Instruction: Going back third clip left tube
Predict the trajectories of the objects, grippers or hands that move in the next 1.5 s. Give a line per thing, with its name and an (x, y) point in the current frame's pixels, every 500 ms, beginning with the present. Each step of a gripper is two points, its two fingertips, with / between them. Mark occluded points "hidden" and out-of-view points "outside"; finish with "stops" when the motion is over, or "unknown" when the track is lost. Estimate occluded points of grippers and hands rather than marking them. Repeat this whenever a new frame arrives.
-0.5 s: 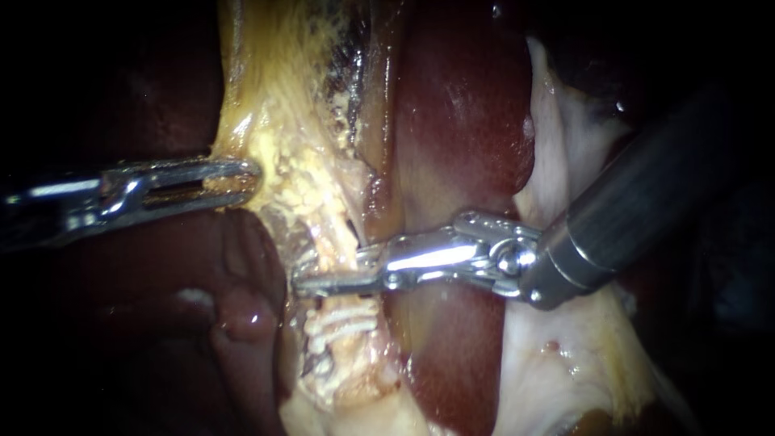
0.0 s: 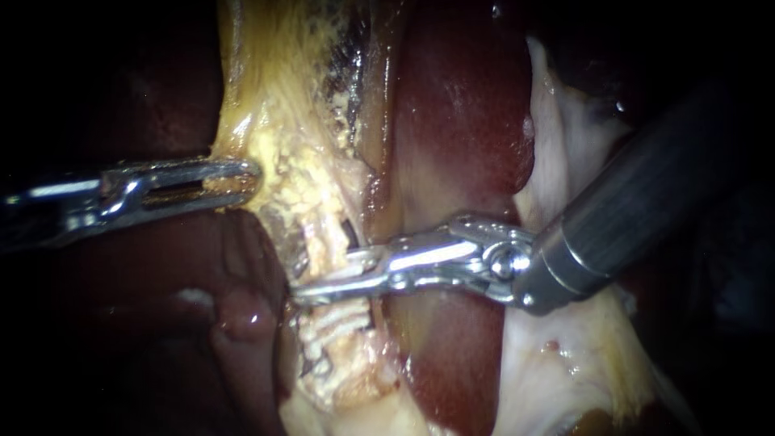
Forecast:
white surgical clip: (327, 285) (323, 277) (333, 274) (343, 270)
yellowish gallbladder with duct and artery: (309, 166) (306, 166) (319, 166) (332, 166)
left gripper: (260, 168)/(254, 194) (259, 170)/(253, 196) (287, 167)/(282, 193) (316, 163)/(312, 190)
right gripper: (292, 298)/(297, 282) (363, 322)/(356, 263) (407, 308)/(397, 240) (450, 294)/(439, 216)

